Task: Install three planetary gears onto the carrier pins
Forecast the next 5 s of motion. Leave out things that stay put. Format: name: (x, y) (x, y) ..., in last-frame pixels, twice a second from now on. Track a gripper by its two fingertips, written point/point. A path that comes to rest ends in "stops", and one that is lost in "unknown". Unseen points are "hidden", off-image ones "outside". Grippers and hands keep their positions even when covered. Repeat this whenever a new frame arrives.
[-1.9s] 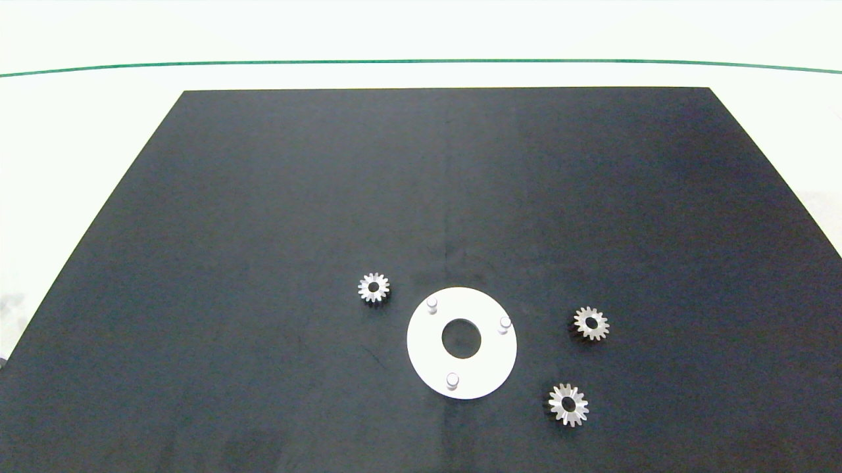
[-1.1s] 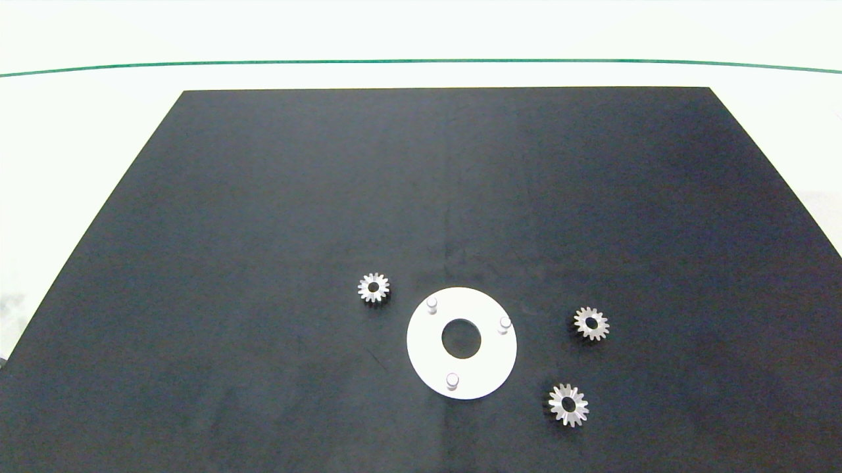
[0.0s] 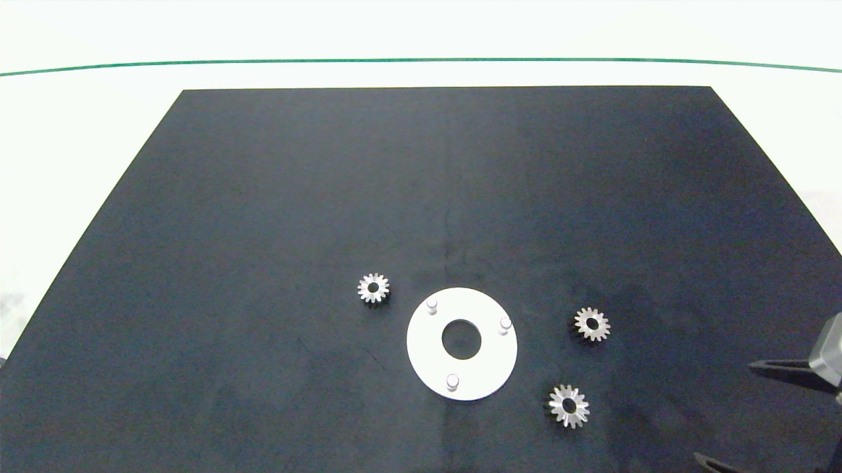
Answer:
robot's right gripper: (692, 458)/(745, 368) outside/(697, 402) outside/(650, 391) (554, 456)/(603, 379) (532, 450)/(580, 379) (535, 439)/(577, 382) (538, 429)/(573, 382) (544, 419)/(571, 384) (550, 413)/(569, 388) (555, 408)/(566, 394) (555, 404)/(562, 395)

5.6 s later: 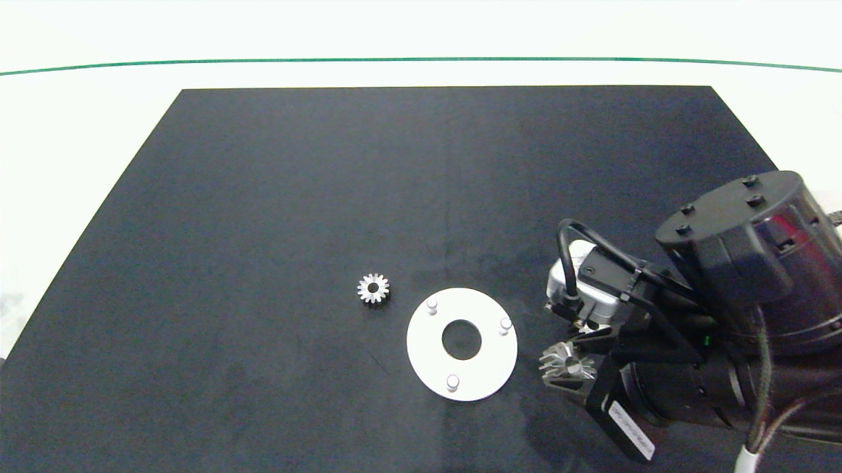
small silver gear: (567, 367) (510, 374) (470, 382) (465, 382) (460, 381) (457, 381) (454, 380) stops
robot's right gripper: (548, 365)/(555, 354) (485, 371)/(492, 360) (464, 383)/(470, 371) (454, 384)/(460, 372) (449, 379)/(456, 368) (445, 380)/(452, 369) (441, 378)/(448, 367) (420, 416)/(468, 338) (457, 392)/(510, 311) (656, 391)/(719, 327) (661, 373)/(725, 321)

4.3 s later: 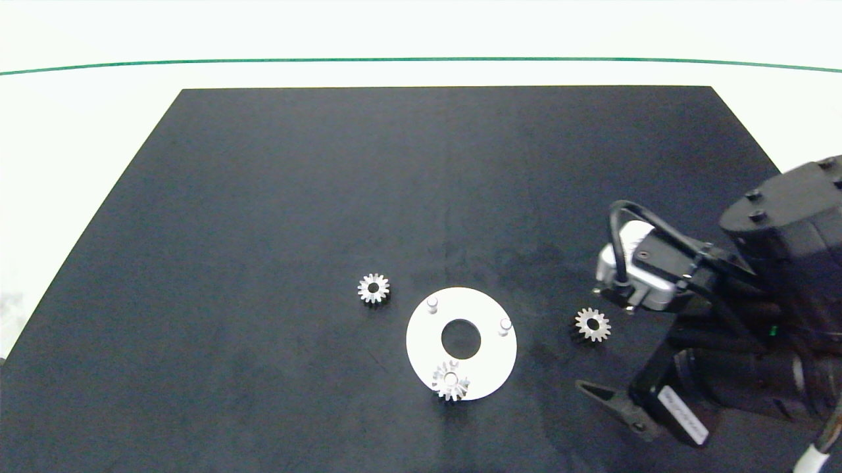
robot's right gripper: (603, 381)/(661, 308) (677, 385)/(743, 330) (622, 361)/(684, 314) (587, 358)/(643, 315) (569, 349)/(623, 308) (562, 339)/(610, 304) (568, 334)/(608, 306) (571, 327)/(601, 305) (574, 328)/(597, 311) (578, 326)/(593, 316) (582, 325)/(589, 320)

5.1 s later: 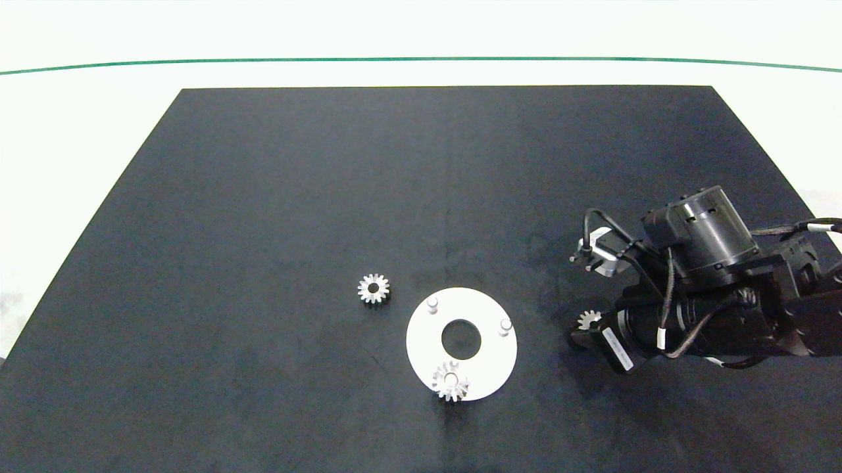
small silver gear: (593, 327) (579, 312) (548, 318) (522, 321) (516, 325) (513, 322) (510, 321) (507, 321) stops
robot's left gripper: outside outside outside outside outside outside outside stops
robot's right gripper: (584, 325)/(590, 320) (572, 312)/(578, 305) (543, 318)/(548, 312) (515, 322)/(520, 315) (510, 324)/(516, 317) (506, 319)/(512, 313) (503, 319)/(508, 313) stops

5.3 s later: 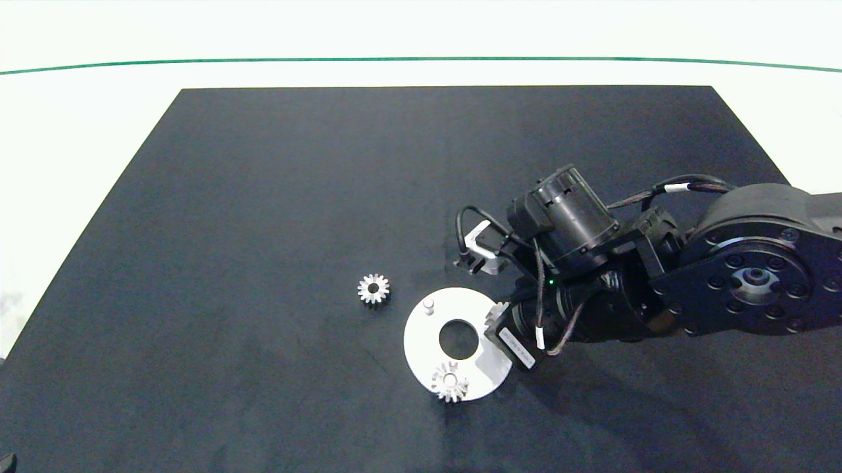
robot's left gripper: outside/(1, 459) outside/(2, 459) outside/(43, 435) (131, 324)/(207, 385) (258, 299)/(318, 351) (290, 288)/(346, 339) (315, 273)/(371, 323) (335, 272)/(388, 322) (343, 271)/(393, 320) (351, 267)/(400, 314) (356, 273)/(396, 312)
robot's right gripper: (474, 346)/(520, 291) (479, 346)/(526, 291) (682, 307)/(746, 229) outside outside outside outside outside outside outside outside

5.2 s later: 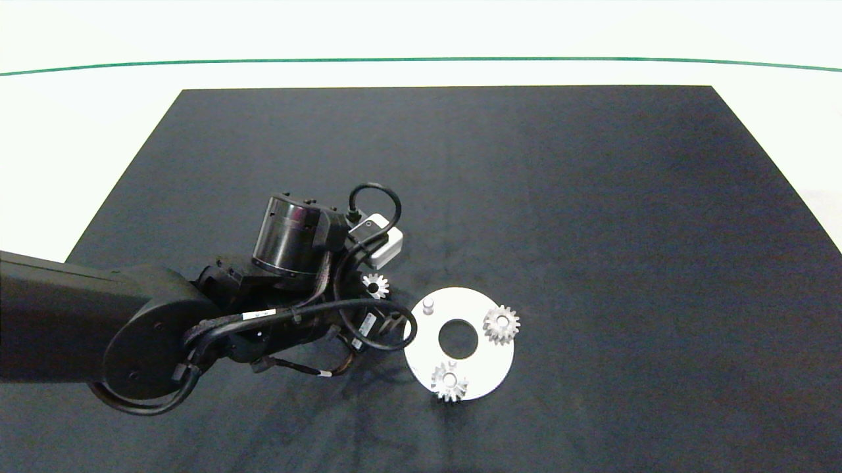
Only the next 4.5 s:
small silver gear: (374, 289) (374, 289) (375, 289) (375, 290) (376, 291) (367, 286) (381, 275) (400, 287) (424, 293) (437, 303)
robot's left gripper: (358, 273)/(395, 309) (362, 273)/(392, 302) (366, 278)/(388, 300) (370, 282)/(384, 296) (373, 287)/(380, 294) (363, 281)/(368, 285) (375, 264)/(380, 269) (399, 282)/(404, 287) (424, 285)/(429, 291) (436, 297)/(441, 302)

